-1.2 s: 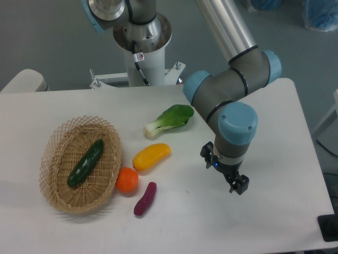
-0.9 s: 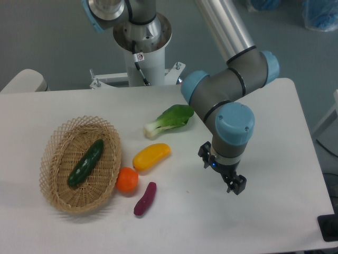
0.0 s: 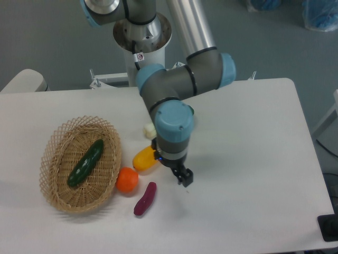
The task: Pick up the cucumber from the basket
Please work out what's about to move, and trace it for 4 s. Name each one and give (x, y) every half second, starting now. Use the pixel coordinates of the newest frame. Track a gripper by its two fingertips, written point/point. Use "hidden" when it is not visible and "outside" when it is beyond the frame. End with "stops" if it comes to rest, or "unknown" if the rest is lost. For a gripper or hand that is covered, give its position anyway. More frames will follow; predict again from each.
dark green cucumber: (86, 163) (86, 163) (86, 163) (86, 163) (86, 163) (91, 165) (108, 169) (158, 177) (198, 180)
gripper: (182, 182)/(163, 160) (142, 178)/(121, 158) (112, 175)/(90, 158) (94, 170)/(73, 154) (96, 174)/(79, 162) (86, 170)/(86, 170) (106, 173)/(106, 173) (161, 181)/(161, 181) (197, 182)/(196, 182)

